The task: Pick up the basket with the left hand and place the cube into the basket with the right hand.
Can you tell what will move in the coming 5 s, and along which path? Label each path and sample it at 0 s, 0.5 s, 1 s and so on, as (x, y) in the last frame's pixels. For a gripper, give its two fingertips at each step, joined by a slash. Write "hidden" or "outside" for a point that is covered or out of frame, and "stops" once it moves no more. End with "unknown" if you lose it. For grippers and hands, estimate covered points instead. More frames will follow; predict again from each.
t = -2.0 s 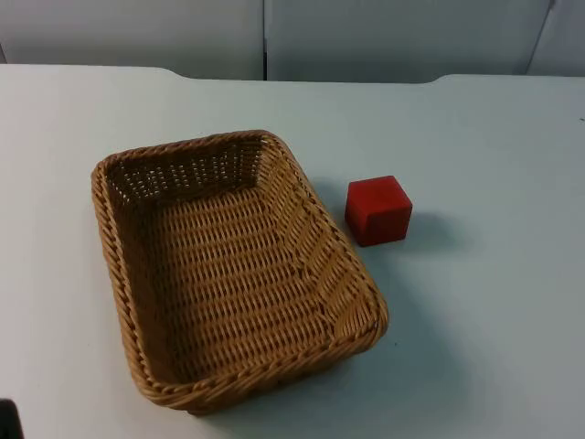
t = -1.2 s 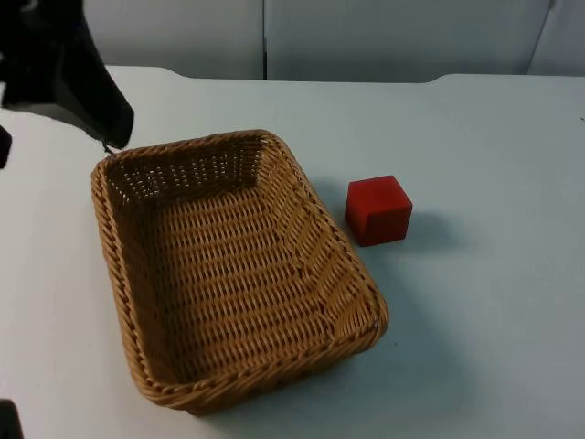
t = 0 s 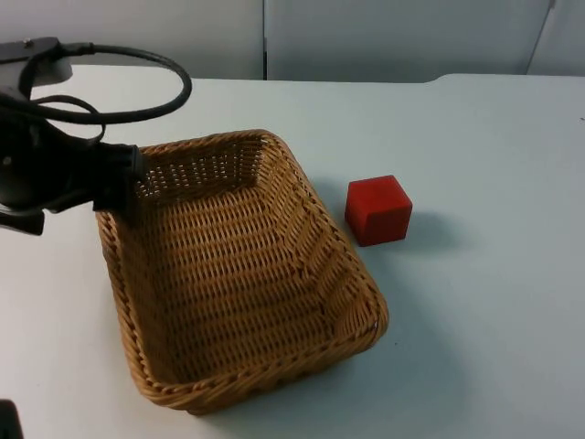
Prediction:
brown wicker basket: (234, 271) (230, 272) (196, 270) (175, 206) (197, 168) stops
left gripper: (129, 223)/(39, 230) (132, 266)/(68, 273) (111, 246)/(82, 245) (97, 161)/(69, 158) (110, 132)/(77, 133) stops
right gripper: outside outside outside outside outside outside outside outside outside (556, 106)/(551, 88) (441, 158)/(432, 139)

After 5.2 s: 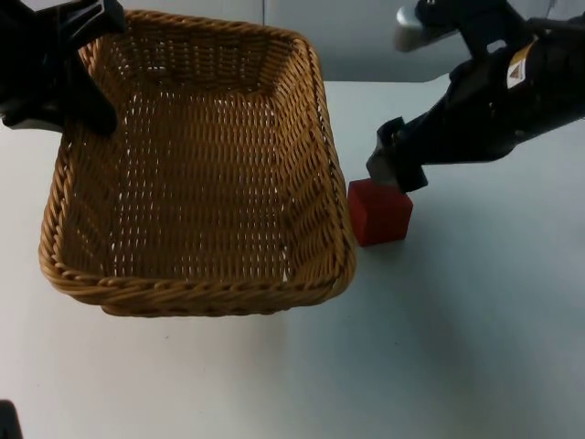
brown wicker basket: (197, 167) (197, 165) (194, 158) (194, 155) (193, 155) (191, 157) (190, 158) (192, 153) (204, 175) (224, 234) (240, 259)
red cube: (378, 210) (378, 210) (378, 210) (404, 33) hidden hidden (225, 156) (236, 154) (246, 175) (271, 236) (289, 259)
left gripper: (109, 131)/(77, 132) (108, 129)/(76, 130) (105, 123)/(74, 124) (104, 122)/(73, 123) (104, 122)/(73, 123) (104, 122)/(73, 123) (104, 122)/(73, 123) (104, 118)/(73, 119) (119, 139)/(89, 140) (161, 184)/(129, 187) (183, 153)/(140, 157)
right gripper: (384, 184)/(372, 165) (367, 209)/(347, 185) (364, 230)/(365, 195) (389, 68)/(397, 37) outside outside (207, 165)/(165, 113) outside outside outside outside

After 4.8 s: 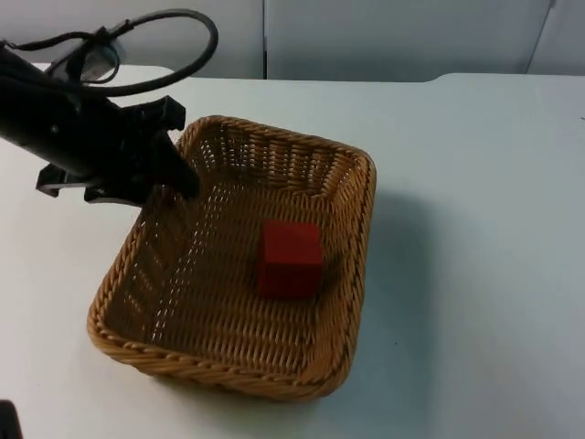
left gripper: (193, 193)/(159, 201) (168, 93)/(112, 91) outside outside outside outside outside outside outside outside outside

